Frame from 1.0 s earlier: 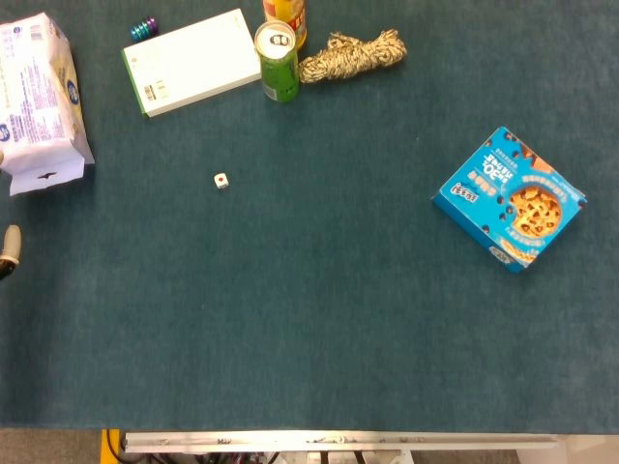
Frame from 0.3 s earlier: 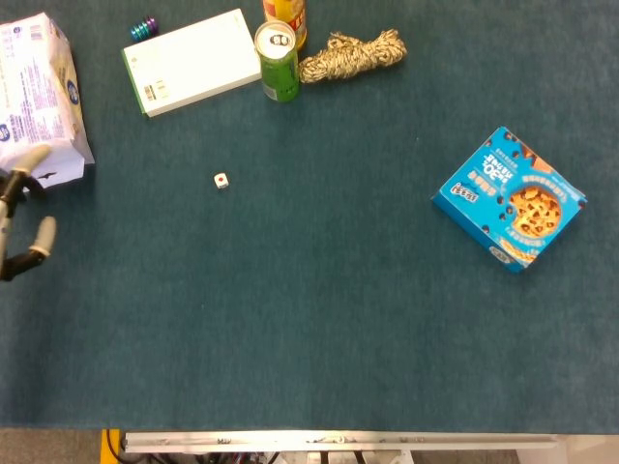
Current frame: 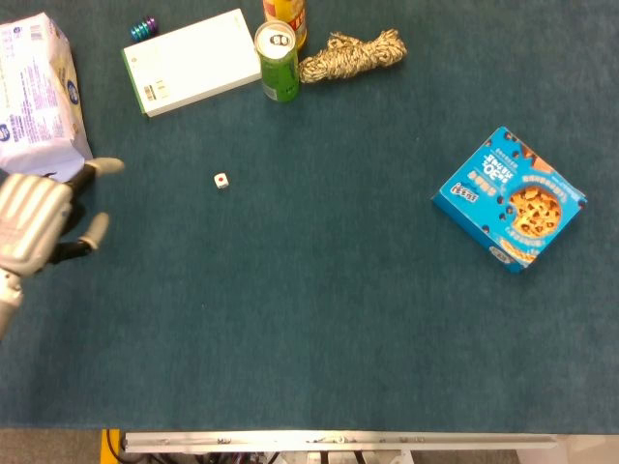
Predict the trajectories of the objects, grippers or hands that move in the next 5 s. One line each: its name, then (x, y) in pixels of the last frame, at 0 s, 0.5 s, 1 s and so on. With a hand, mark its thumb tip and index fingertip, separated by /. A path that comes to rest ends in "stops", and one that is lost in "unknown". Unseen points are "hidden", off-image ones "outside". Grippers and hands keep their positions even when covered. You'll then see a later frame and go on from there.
small white die: (221, 181) (221, 181) (221, 181) (221, 181) (219, 181) (207, 185) (192, 194) (192, 194) (192, 194) (205, 204) (209, 205)
five-fingered robot hand: (103, 216)/(121, 166) (177, 220)/(204, 190) (206, 217)/(234, 185) (216, 208)/(243, 177) (210, 206)/(235, 177) (193, 210)/(217, 182) (173, 222)/(196, 197) (163, 213)/(188, 182) (163, 218)/(185, 188) (172, 230)/(197, 201) (164, 218)/(188, 184)

